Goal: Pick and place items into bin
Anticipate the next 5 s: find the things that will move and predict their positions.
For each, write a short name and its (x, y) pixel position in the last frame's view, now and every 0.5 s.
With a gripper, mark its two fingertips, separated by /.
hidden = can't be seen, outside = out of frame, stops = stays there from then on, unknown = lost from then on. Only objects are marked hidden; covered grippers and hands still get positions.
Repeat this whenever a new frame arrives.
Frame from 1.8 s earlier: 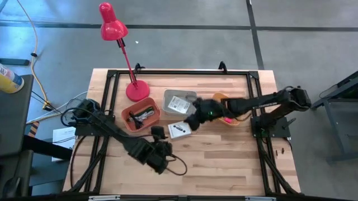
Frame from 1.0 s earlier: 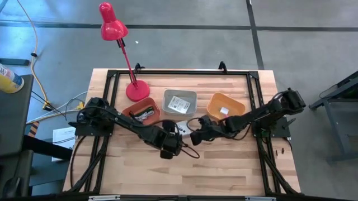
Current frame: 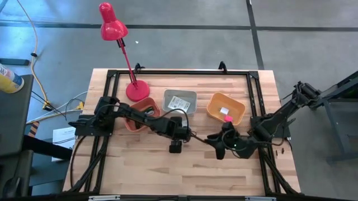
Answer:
robot's left gripper: (181, 132)/(181, 141) (180, 129)/(181, 138) (177, 122)/(178, 131) (181, 132)/(180, 141) (186, 146)/(184, 156) (178, 144)/(175, 153) (167, 148)/(166, 157) (171, 150)/(170, 160) (173, 150)/(173, 159) (171, 151)/(171, 160) (170, 151)/(170, 160)
robot's right gripper: (205, 140)/(207, 137) (206, 141)/(207, 138) (206, 139)/(207, 137) (206, 140)/(208, 137) (211, 145)/(213, 142) (207, 151)/(209, 150) (199, 149)/(201, 148) (197, 153)/(199, 152) (196, 151)/(199, 151) (194, 152)/(196, 152) (190, 155)/(193, 155)

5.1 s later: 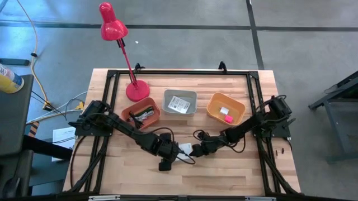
white adapter box: (182, 152) (182, 151) (181, 151) (180, 152) (178, 153) (175, 154) stops
robot's left gripper: (170, 151)/(170, 160) (168, 152)/(168, 161) (167, 152)/(167, 162) (167, 153)/(167, 162) (166, 154)/(166, 163) (163, 155)/(163, 165) (163, 155)/(163, 165) (161, 156)/(162, 166) stops
robot's right gripper: (190, 155)/(193, 155) (190, 154)/(193, 154) (189, 152)/(192, 152) (187, 152)/(191, 152) (183, 153)/(186, 152) (181, 156)/(185, 155) (184, 155)/(188, 154) (183, 153)/(187, 152) stops

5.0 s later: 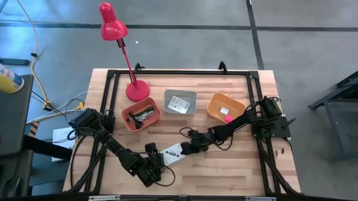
white adapter box: (172, 154) (168, 156) (165, 159) (168, 159) (174, 160) (178, 160) stops
robot's left gripper: (160, 157)/(161, 166) (158, 158)/(160, 168) (156, 157)/(157, 167) (158, 157)/(160, 166) (162, 154)/(164, 163) (165, 156)/(165, 165) (165, 156)/(165, 165) (168, 157)/(168, 166) (170, 155)/(169, 165) (170, 158)/(170, 167) (167, 159)/(167, 168)
robot's right gripper: (181, 152)/(185, 152) (174, 157)/(178, 156) (170, 158)/(172, 156) (173, 156)/(175, 155) (179, 157)/(181, 155) (181, 154)/(183, 152) (189, 158)/(191, 157) (189, 158)/(192, 157) (189, 158)/(193, 157) (188, 158)/(192, 157) (186, 162)/(190, 161)

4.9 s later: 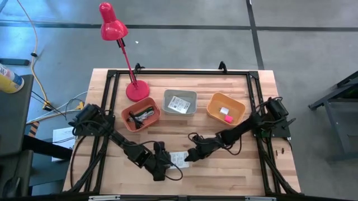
robot's right gripper: (185, 161)/(188, 160) (186, 162)/(190, 161) (186, 162)/(190, 161) (185, 160)/(189, 159) (185, 159)/(188, 159) (184, 160)/(188, 160) (182, 165)/(186, 164) (181, 165)/(185, 164) (182, 165)/(187, 164) (178, 165)/(182, 164) (178, 166)/(181, 165)

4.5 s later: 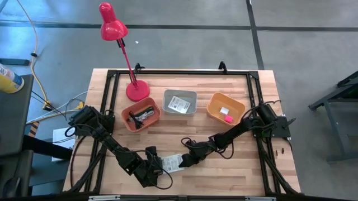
white adapter box: (172, 164) (172, 164) (173, 162) (173, 162) (174, 163) (174, 163) (173, 160) (174, 149) (176, 129) (179, 106) (180, 101)
robot's left gripper: (162, 160)/(162, 170) (162, 160)/(163, 170) (164, 160)/(165, 170) (164, 160)/(165, 169) (163, 156)/(163, 166) (165, 155)/(165, 164) (160, 153)/(162, 163) (156, 145)/(157, 154) (152, 139)/(154, 149) (157, 140)/(159, 149) (159, 139)/(162, 148)
robot's right gripper: (178, 165)/(182, 164) (178, 166)/(181, 165) (176, 162)/(177, 162) (177, 162)/(178, 161) (178, 164)/(179, 163) (178, 164)/(179, 163) (178, 162)/(179, 162) (177, 153)/(178, 152) (179, 131)/(180, 130) (184, 104)/(185, 104) (185, 98)/(186, 98)

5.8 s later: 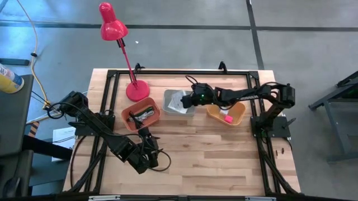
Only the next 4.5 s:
robot's left gripper: (160, 139)/(163, 149) (160, 139)/(163, 149) (160, 139)/(163, 148) (161, 137)/(164, 147) (183, 132)/(183, 143) (200, 108)/(199, 121) (168, 86)/(170, 97) (146, 94)/(149, 104) (141, 98)/(144, 108) (136, 99)/(139, 108)
robot's right gripper: (181, 100)/(183, 100) (181, 96)/(184, 96) (184, 86)/(187, 85) (191, 84)/(193, 82) (206, 100)/(206, 96) (219, 108)/(218, 102) (231, 107)/(230, 102) (229, 114)/(228, 109) (230, 116)/(228, 111) (234, 118)/(232, 114)

